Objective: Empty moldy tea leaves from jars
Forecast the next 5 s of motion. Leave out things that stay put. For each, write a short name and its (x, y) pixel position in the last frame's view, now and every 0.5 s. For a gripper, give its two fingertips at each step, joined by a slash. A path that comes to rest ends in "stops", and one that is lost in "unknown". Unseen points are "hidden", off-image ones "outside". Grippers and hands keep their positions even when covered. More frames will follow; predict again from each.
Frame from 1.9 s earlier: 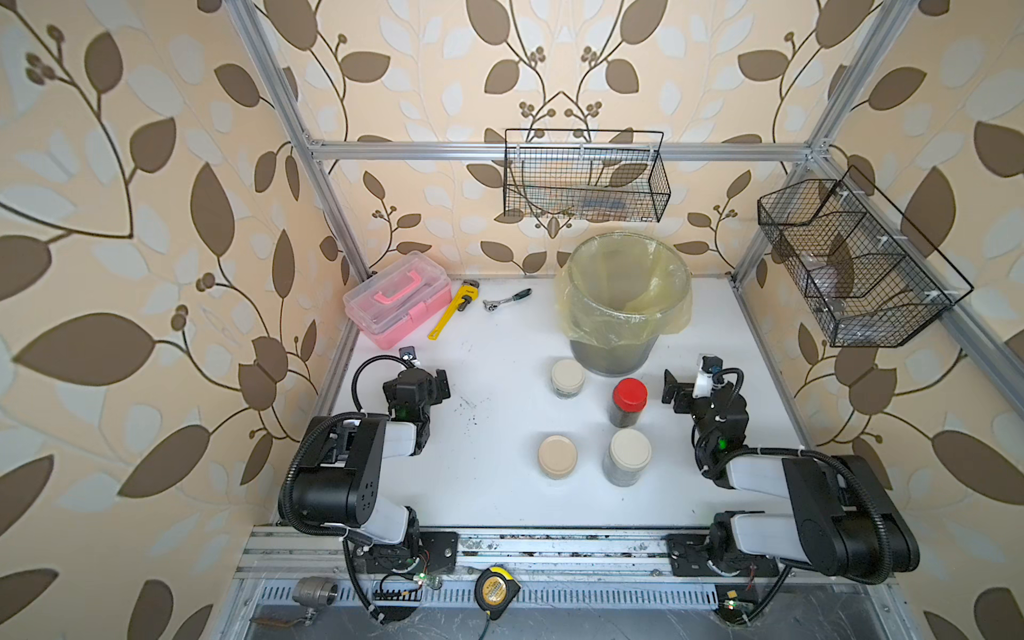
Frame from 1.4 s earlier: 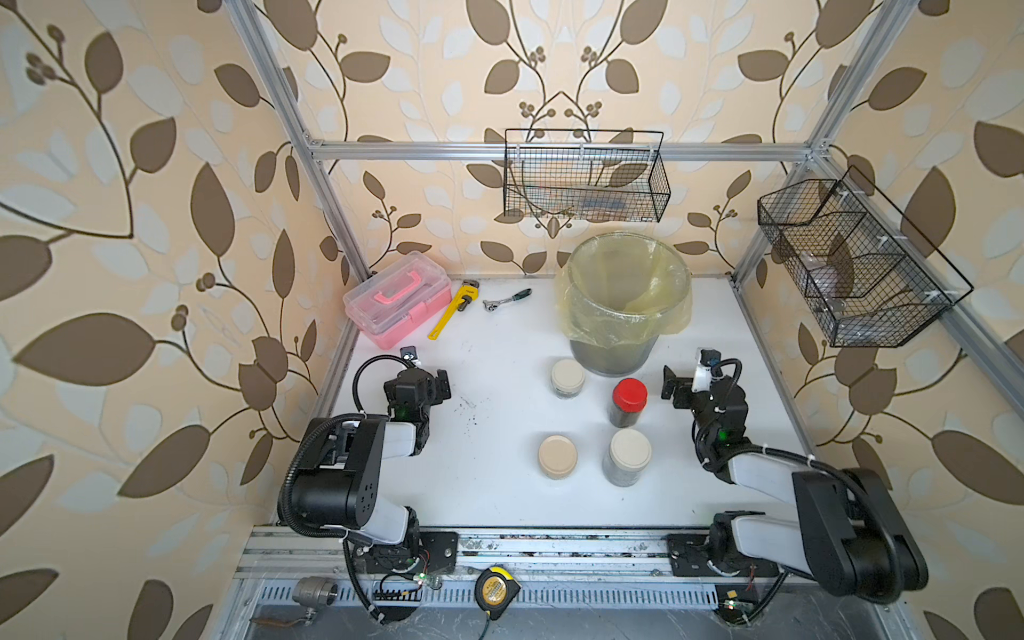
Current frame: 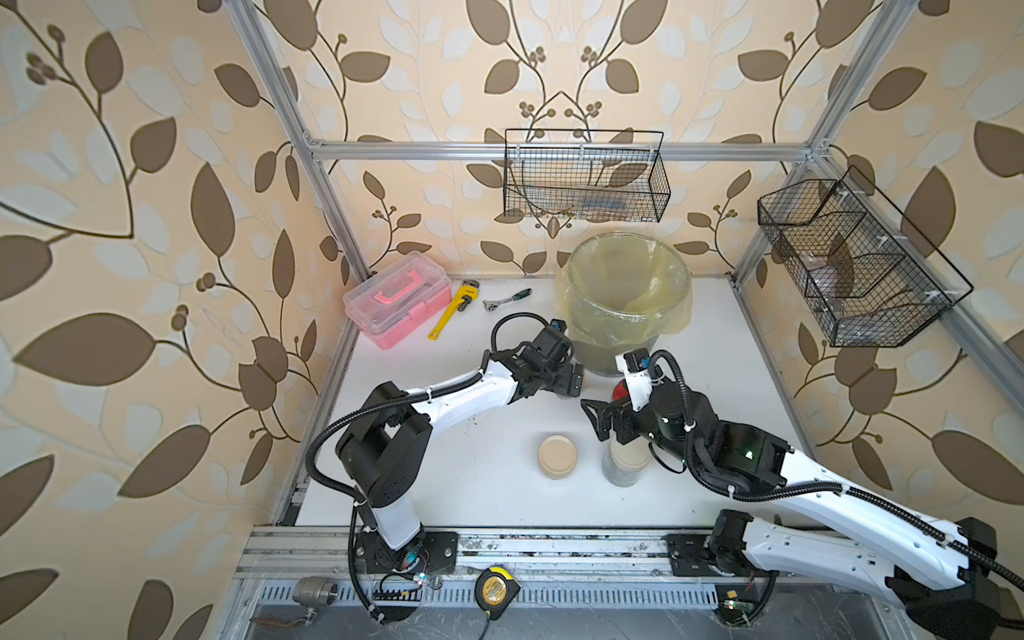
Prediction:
small glass jar: (566, 379) (566, 379) (566, 379) (559, 383) (551, 370) (547, 347) (551, 348) (554, 349) (558, 351) (562, 349) (568, 344)
beige jar lid: (568, 374) hidden hidden hidden hidden (541, 338) (544, 338) (548, 339) (552, 338) (556, 338) (561, 338)
robot's left gripper: (541, 368)/(578, 378) (549, 365)/(585, 377) (551, 372)/(586, 384) (550, 373)/(579, 384) (519, 357)/(553, 358) (528, 345)/(560, 343) (538, 349)/(567, 345) (536, 347)/(571, 343) (535, 338)/(570, 352) (541, 340)/(570, 344) (541, 335)/(575, 329)
robot's right gripper: (583, 403)/(623, 385) (586, 400)/(627, 383) (590, 399)/(630, 383) (603, 388)/(643, 378) (591, 383)/(625, 357) (544, 394)/(570, 352) (540, 374)/(565, 335) (540, 368)/(561, 335) (547, 368)/(566, 333) (549, 366)/(569, 332) (548, 361)/(573, 328)

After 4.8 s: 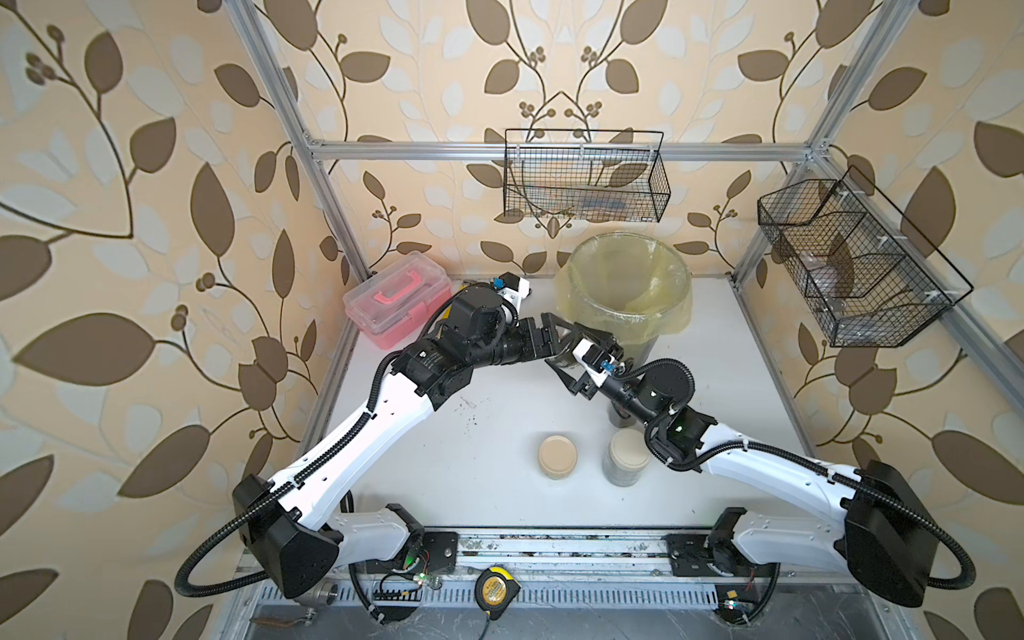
small glass jar: (565, 344) (574, 347) (584, 355) (574, 366) (578, 363) (586, 348) (589, 347) (592, 355) stops
beige jar lid: (558, 336) (565, 342) (573, 350) (562, 363) (565, 357) (575, 338) (578, 337) (580, 348) (579, 340) (576, 327) hidden
robot's left gripper: (542, 339)/(576, 331) (520, 321)/(558, 338) (546, 339)/(566, 384) (558, 342)/(574, 387) (566, 344)/(580, 377) (563, 330)/(592, 333) (551, 317)/(585, 334) (560, 329)/(581, 373) (575, 343)/(589, 378) (567, 334)/(594, 345) (542, 317)/(573, 306)
robot's right gripper: (548, 359)/(573, 327) (565, 357)/(592, 325) (567, 376)/(588, 338) (560, 391)/(577, 351) (560, 386)/(579, 347) (565, 359)/(593, 328) (574, 353)/(604, 322) (575, 374)/(601, 338) (571, 382)/(595, 344) (572, 363)/(601, 332) (572, 361)/(602, 331)

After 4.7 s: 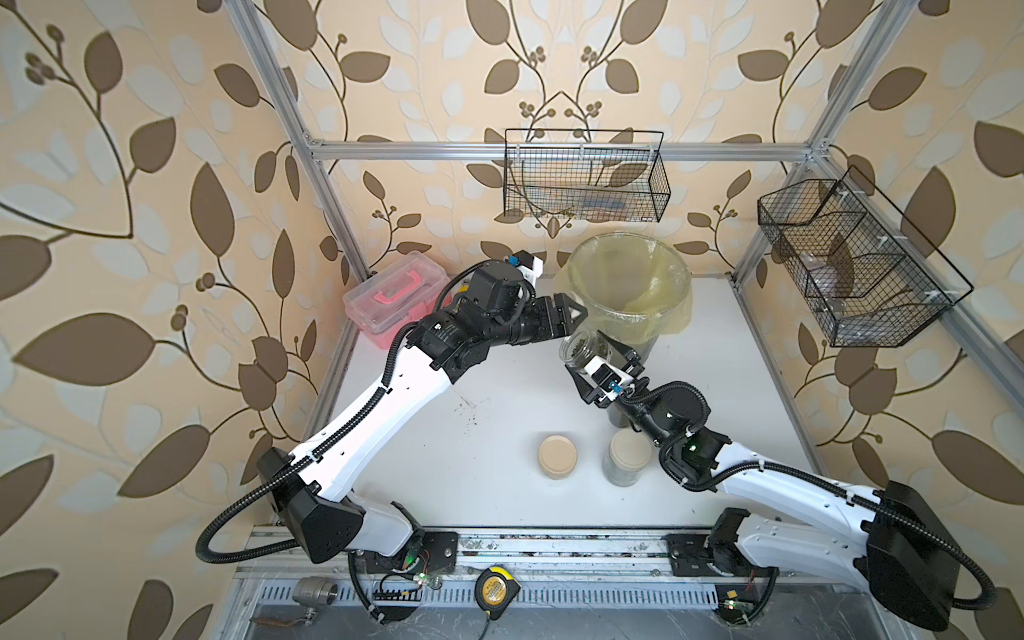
small glass jar: (589, 350) (605, 352) (617, 356) (613, 365) (614, 365) (617, 363) (616, 363) (614, 365) (610, 365) stops
beige jar lid: (570, 314) hidden hidden hidden (506, 387) stops
robot's left gripper: (554, 321)/(585, 314) (516, 318)/(550, 310) (486, 372)/(518, 365) (489, 394)/(518, 390) (490, 393)/(527, 388) (506, 326)/(543, 320) (575, 345)/(608, 354) (589, 341)/(622, 352) (588, 337)/(620, 352) (578, 338)/(613, 356) (590, 351)/(623, 366)
robot's right gripper: (569, 364)/(597, 334) (582, 357)/(614, 328) (595, 369)/(628, 340) (594, 378)/(624, 350) (594, 378)/(624, 350) (599, 372)/(628, 346) (595, 375)/(623, 347) (593, 377)/(619, 347) (590, 377)/(616, 346) stops

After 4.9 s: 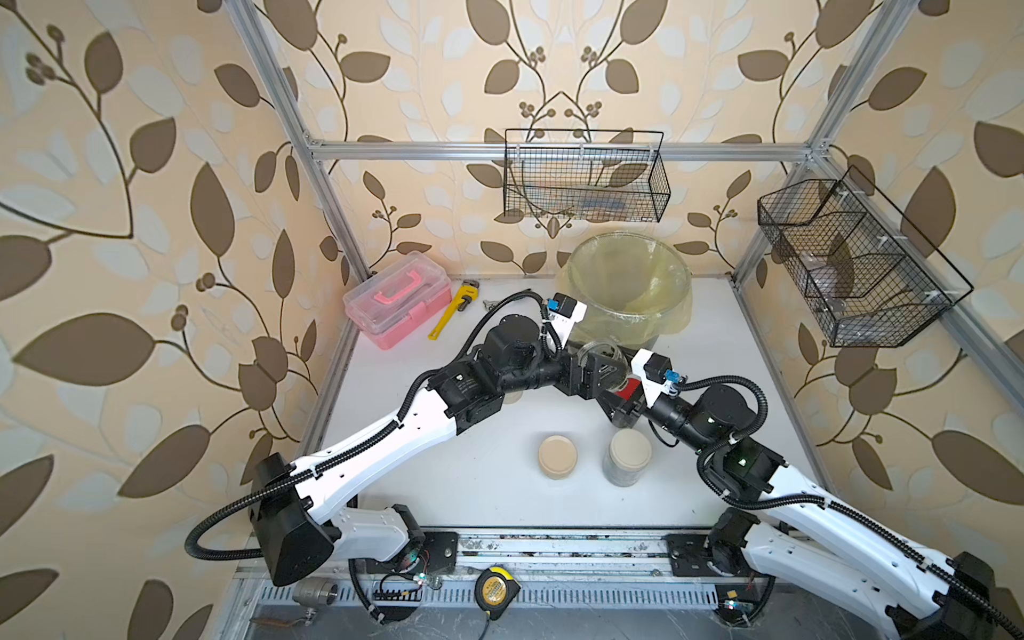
small glass jar: (605, 366) (602, 362) (600, 357) (600, 349) (601, 344) (602, 341) (602, 338) (602, 337) (603, 334) (616, 323) (654, 283)
robot's left gripper: (587, 349)/(621, 366) (596, 352)/(625, 361) (587, 348)/(617, 349) (585, 336)/(614, 334) (588, 329)/(614, 325) (589, 327)/(614, 322) (589, 325)/(614, 320) (590, 325)/(615, 319) (590, 324)/(615, 318) (584, 317)/(615, 313) (534, 304)/(576, 328)
robot's right gripper: (586, 381)/(611, 350) (586, 380)/(611, 349) (587, 373)/(621, 333) (576, 367)/(605, 330) (578, 356)/(605, 322) (579, 353)/(605, 320) (578, 355)/(607, 317) (579, 352)/(609, 315) (581, 346)/(608, 312) (583, 344)/(607, 311) (644, 283)/(670, 269)

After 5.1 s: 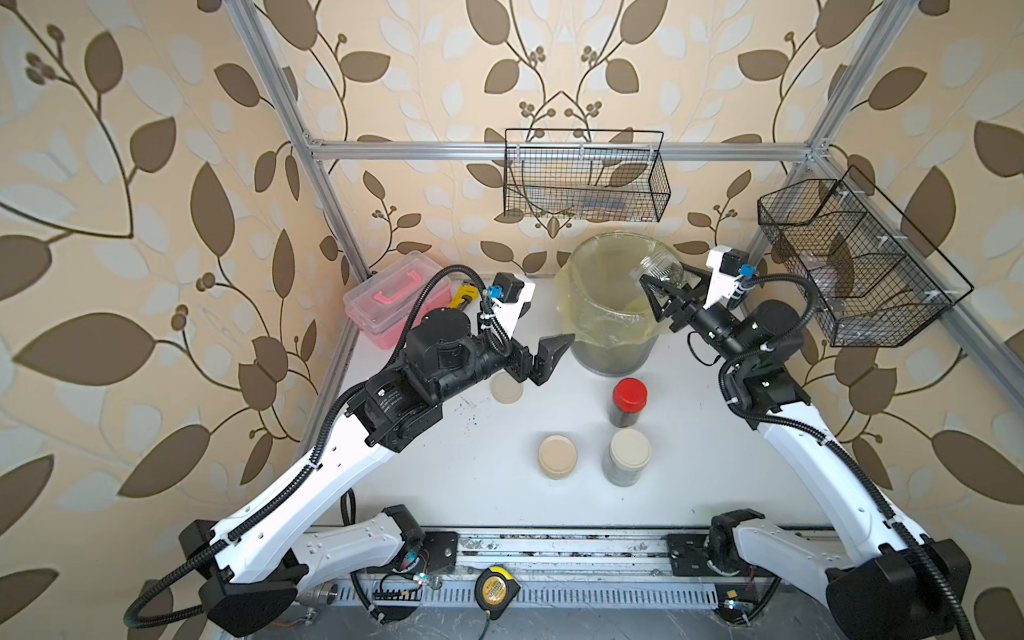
small glass jar: (664, 272) (648, 283) (651, 274) (650, 266) (641, 260) (649, 255) (650, 251) (641, 269) stops
robot's left gripper: (532, 306)/(572, 338) (542, 342)/(570, 385) (528, 324)/(562, 362) (507, 326)/(544, 362) (510, 327)/(547, 364) (514, 328)/(549, 366) (521, 336)/(551, 377) (534, 351)/(557, 398) stops
robot's right gripper: (644, 277)/(669, 265) (632, 273)/(658, 274) (631, 274)/(659, 278) (637, 251)/(669, 253) (623, 267)/(655, 267) (623, 265)/(657, 262) (637, 246)/(675, 240) (624, 281)/(658, 272) (633, 279)/(668, 262) (628, 273)/(662, 262) (618, 283)/(649, 283)

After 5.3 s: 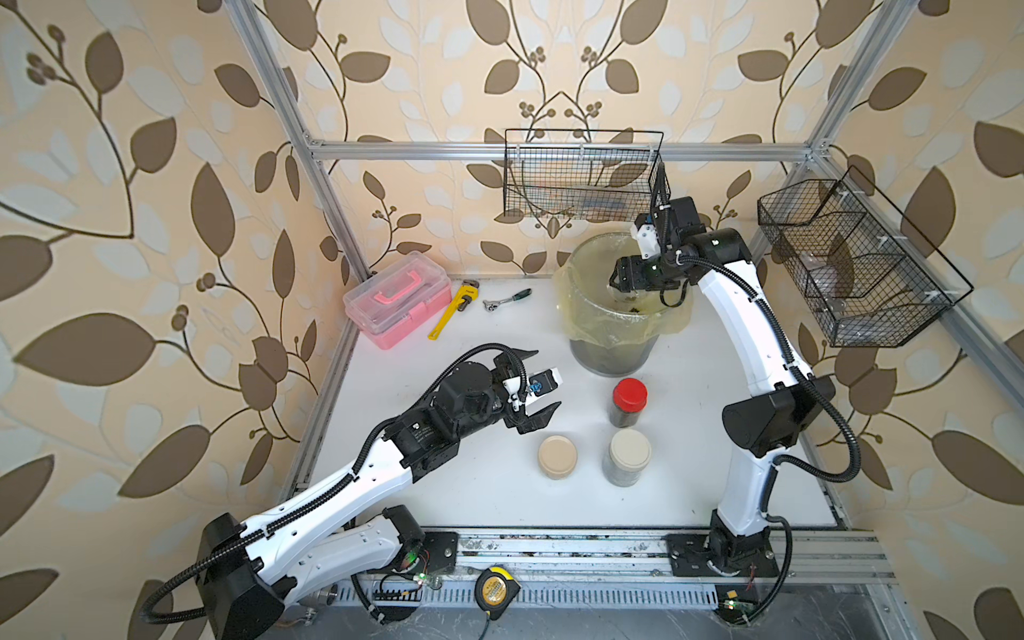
robot's left gripper: (538, 355)/(558, 402) (539, 355)/(559, 402) (519, 311)/(563, 337) (562, 284)/(605, 303) (615, 256)/(626, 304) (636, 245)/(643, 293) (631, 240)/(648, 283) (629, 237)/(654, 275) (609, 265)/(630, 306) (587, 261)/(613, 304) (586, 260)/(614, 302)
robot's right gripper: (614, 281)/(646, 280) (620, 282)/(652, 281) (623, 273)/(655, 275) (615, 267)/(645, 269) (626, 266)/(656, 267) (622, 269)/(649, 270) (620, 261)/(646, 264) (623, 256)/(648, 261) (631, 270)/(664, 270) (622, 281)/(656, 271) (617, 285)/(651, 276)

